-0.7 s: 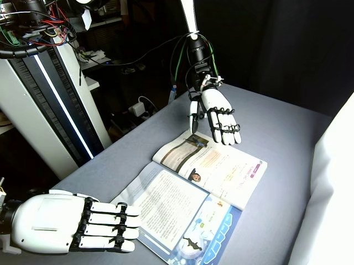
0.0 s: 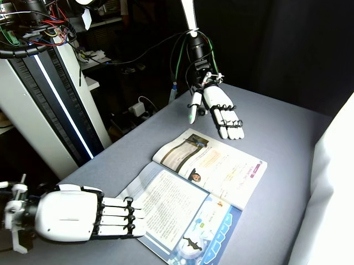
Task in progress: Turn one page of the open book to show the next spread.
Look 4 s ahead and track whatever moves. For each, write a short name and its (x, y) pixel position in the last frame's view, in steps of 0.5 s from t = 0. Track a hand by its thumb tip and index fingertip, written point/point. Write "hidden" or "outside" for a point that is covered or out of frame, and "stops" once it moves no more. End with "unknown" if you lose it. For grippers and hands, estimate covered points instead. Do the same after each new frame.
book page with blue illustration: (177, 215) (178, 214) (182, 209) (194, 193) (208, 174) (211, 165) (210, 165) stops
left white robot hand: (102, 193)/(143, 205) (104, 193)/(144, 207) (111, 189)/(151, 203) (128, 175)/(168, 183) (150, 147)/(184, 145) (155, 110)/(188, 97) (147, 98)/(181, 79) (131, 124)/(170, 116) (114, 168)/(157, 179)
right white robot hand: (191, 123)/(225, 138) (195, 119)/(229, 130) (197, 115)/(231, 123) (200, 113)/(234, 120) (205, 112)/(236, 118) (208, 113)/(234, 120) (208, 114)/(235, 120) (200, 116)/(231, 123) (190, 121)/(225, 131)

